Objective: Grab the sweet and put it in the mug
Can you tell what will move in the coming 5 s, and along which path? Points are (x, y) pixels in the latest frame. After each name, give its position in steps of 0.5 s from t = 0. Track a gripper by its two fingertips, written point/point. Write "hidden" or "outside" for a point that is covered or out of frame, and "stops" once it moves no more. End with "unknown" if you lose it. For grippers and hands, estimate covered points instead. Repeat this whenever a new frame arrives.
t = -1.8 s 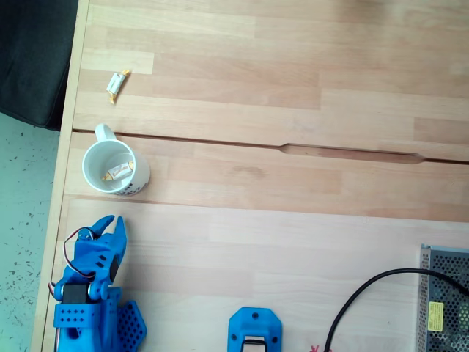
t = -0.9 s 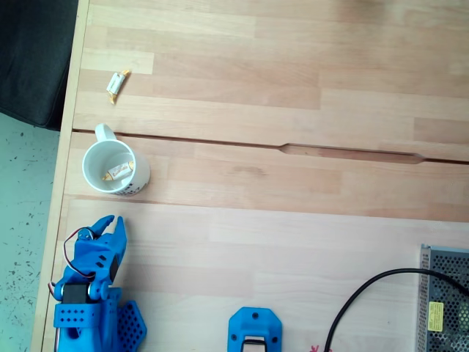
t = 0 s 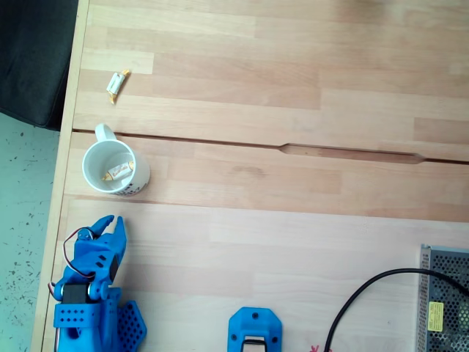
gripper: (119, 217)/(117, 217) (92, 186)/(89, 186) (86, 155)/(82, 154) (100, 135)/(97, 134) (102, 134)/(100, 133) (104, 108)/(102, 107) (105, 78)/(102, 77) (102, 84)/(99, 83) (101, 86)/(85, 79) (113, 95)/(93, 88) (131, 81)/(111, 73)

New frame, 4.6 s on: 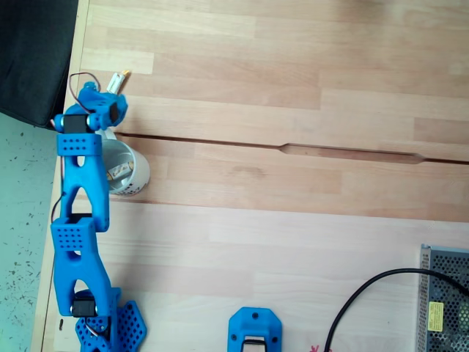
white and gold wrapped sweet: (117, 85) (117, 85) (117, 85) (117, 85) (117, 85) (117, 85) (119, 85) (122, 86) (124, 87) (124, 94) (119, 96)
gripper: (121, 91)/(101, 84) (133, 84)/(113, 76) (130, 85)/(110, 77) (124, 91)/(104, 84) (125, 93)/(105, 86) (125, 88)/(105, 81) (131, 79)/(111, 73) (131, 79)/(122, 76) (131, 80)/(124, 77) (132, 92)/(126, 90) (124, 92)/(118, 90)

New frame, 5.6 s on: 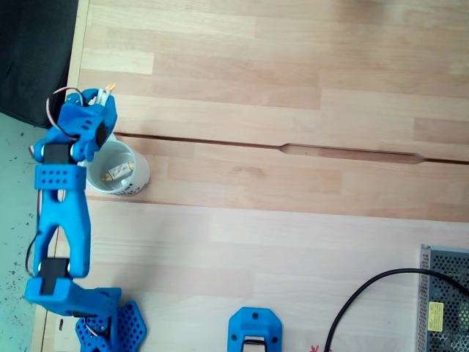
white and gold wrapped sweet: (103, 98) (94, 131) (105, 155) (113, 165) (115, 169) stops
gripper: (107, 92)/(100, 90) (99, 124)/(91, 121) (110, 153)/(104, 150) (108, 159)/(100, 156) (108, 160)/(83, 151) (104, 178)/(101, 177) (110, 215)/(107, 215) (115, 221)/(112, 220) stops

